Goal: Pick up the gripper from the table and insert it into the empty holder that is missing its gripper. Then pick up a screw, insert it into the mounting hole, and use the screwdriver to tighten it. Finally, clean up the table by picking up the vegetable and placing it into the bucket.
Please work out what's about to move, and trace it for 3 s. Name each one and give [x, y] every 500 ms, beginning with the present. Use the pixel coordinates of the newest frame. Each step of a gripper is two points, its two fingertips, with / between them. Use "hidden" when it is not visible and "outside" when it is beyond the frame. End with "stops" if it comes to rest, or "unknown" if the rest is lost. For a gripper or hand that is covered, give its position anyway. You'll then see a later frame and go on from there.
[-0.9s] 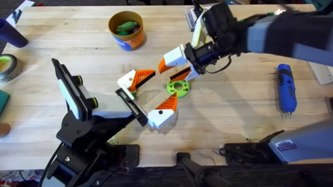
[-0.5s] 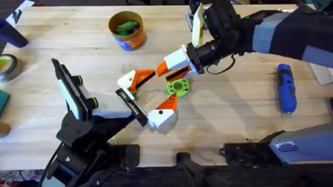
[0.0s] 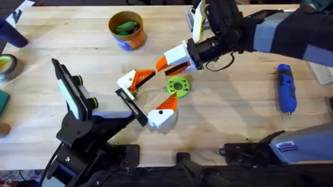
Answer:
left gripper: [155, 72]/[176, 92] [155, 72]/[176, 92] [155, 72]/[176, 92] [153, 71]/[175, 91] [151, 70]/[174, 89] [149, 69]/[173, 88] [149, 69]/[173, 87]
right gripper: [157, 71]/[165, 74] [151, 67]/[159, 72] [145, 73]/[151, 76] [142, 75]/[147, 78] [140, 74]/[146, 78] [138, 73]/[144, 77] [138, 73]/[143, 77]

